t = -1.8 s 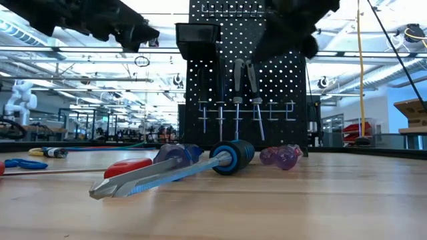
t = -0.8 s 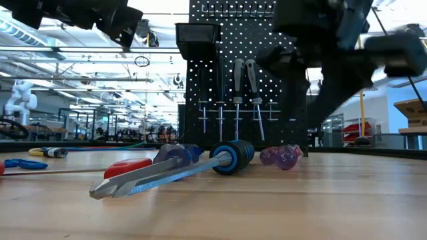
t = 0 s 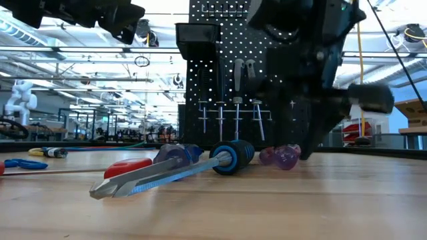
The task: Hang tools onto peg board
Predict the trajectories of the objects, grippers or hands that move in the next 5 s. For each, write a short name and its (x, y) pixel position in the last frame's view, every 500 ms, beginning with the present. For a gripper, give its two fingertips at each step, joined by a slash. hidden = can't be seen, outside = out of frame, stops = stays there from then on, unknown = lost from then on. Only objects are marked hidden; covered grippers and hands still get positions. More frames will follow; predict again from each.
large red clear-handled screwdriver: (288, 157) (299, 144) (304, 125) (284, 43) (299, 31) (308, 27) (290, 21) (281, 40) (274, 53) (272, 61) (272, 67)
robot's left gripper: (142, 10)/outside (141, 11)/outside (146, 40)/(137, 33) (152, 42)/(146, 36) (155, 42)/(150, 36) (155, 42)/(150, 36) (155, 42)/(150, 36) (155, 42)/(150, 37) (154, 47)/(149, 41) stops
robot's right gripper: (302, 161)/(279, 154) (306, 171)/(290, 165) (274, 120)/(270, 119) (257, 17)/(261, 18) (277, 33)/(285, 34) (293, 9)/(297, 15) outside/(295, 4) (273, 22)/(278, 26) (267, 35)/(273, 38) (264, 42)/(271, 44) (264, 51)/(270, 53)

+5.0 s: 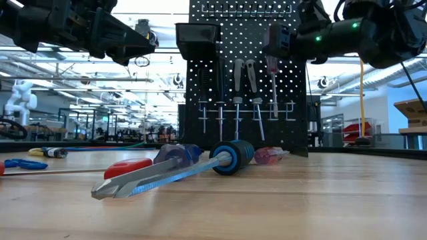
large red clear-handled screwdriver: (272, 67) (270, 70) (267, 75) (268, 77) (272, 84) (277, 94) stops
robot's right gripper: (264, 51)/(270, 53) (261, 52)/(268, 54) (256, 59)/(263, 59) (258, 60)/(265, 58) (262, 66)/(272, 63) (266, 67)/(281, 60) (274, 19)/(290, 14) (297, 16)/(297, 16) outside outside (288, 72)/(288, 72)

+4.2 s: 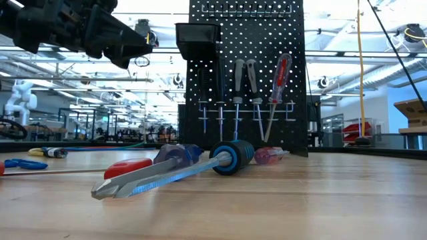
robot's right gripper: outside (300, 57)/(300, 57) (281, 74)/(281, 74) (273, 66)/(273, 66) (288, 72)/(288, 72) (277, 94)/(276, 94) (274, 103)/(262, 93) (259, 82)/(245, 69) (275, 123)/(253, 114) (285, 149)/(259, 143) (291, 166)/(263, 161)

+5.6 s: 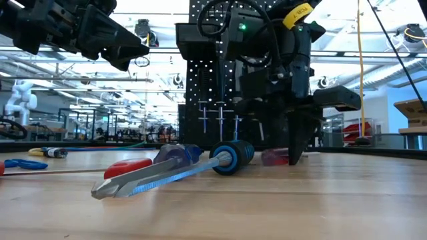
small red clear-handled screwdriver: (285, 156) (278, 79) (286, 41) (290, 49) (294, 57) (289, 74) (288, 92) (289, 100) stops
robot's right gripper: (298, 174)/(286, 172) (265, 76)/(260, 77) (276, 23)/(278, 26) (294, 31)/(297, 33) (287, 40)/(291, 43) (280, 54)/(284, 57) (278, 75)/(282, 76) (275, 79)/(285, 80) (276, 66)/(287, 63) (286, 16)/(290, 26) (280, 52)/(280, 52)

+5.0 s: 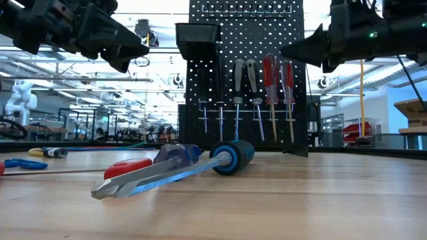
black and blue screwdriver: (200, 166) (200, 166) (200, 166) (200, 166) (200, 166) (200, 166) (200, 166) (200, 166) (200, 166) (200, 166) (212, 168)
blue clear-handled screwdriver: (155, 169) (155, 169) (155, 169) (155, 169) (155, 169) (155, 169) (155, 169) (155, 169) (155, 169) (155, 169) (143, 170)
robot's left gripper: (148, 49)/(140, 42) (147, 49)/(138, 41) (146, 48)/(138, 40) (146, 50)/(137, 42) (144, 45)/(135, 36) (128, 33)/(115, 18) (127, 33)/(110, 19) (139, 35)/(123, 18) (194, 87)/(195, 68) (207, 141)/(217, 131) (215, 157)/(224, 148)
robot's right gripper: (280, 52)/(280, 52) (254, 65)/(254, 65) (258, 68)/(258, 68) (261, 34)/(262, 34) (271, 12)/(271, 12) (268, 8)/(268, 8) outside/(234, 5) outside/(248, 27) (271, 48)/(280, 75) (283, 62)/(290, 87) (283, 67)/(291, 91)

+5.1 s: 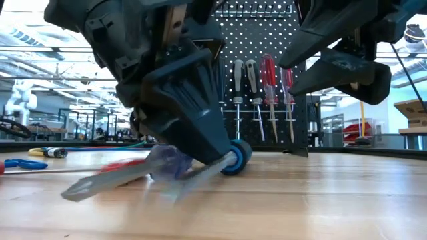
black and blue screwdriver: (214, 168) (204, 166) (200, 165) (191, 161) (190, 162) (180, 163) (214, 153) (276, 97) hidden hidden hidden
blue clear-handled screwdriver: (141, 170) (148, 166) (149, 166) (138, 165) (135, 163) (130, 161) (119, 157) stops
solid red-handled screwdriver: (124, 170) (110, 171) (109, 171) (109, 171) (109, 171) (107, 169) (102, 162) stops
robot's left gripper: (212, 160)/(221, 152) (213, 162)/(222, 155) (212, 164)/(220, 157) (214, 165)/(221, 159) (205, 170)/(210, 167) (185, 179)/(189, 179) (209, 161)/(210, 161) (281, 96)/(284, 93) outside outside outside
robot's right gripper: (283, 67)/(291, 91) (279, 74)/(287, 96) (267, 155)/(267, 156) (223, 159)/(223, 159) (227, 149)/(227, 149) (263, 87)/(263, 87) (291, 81)/(291, 81) (342, 8)/(342, 8) outside outside outside

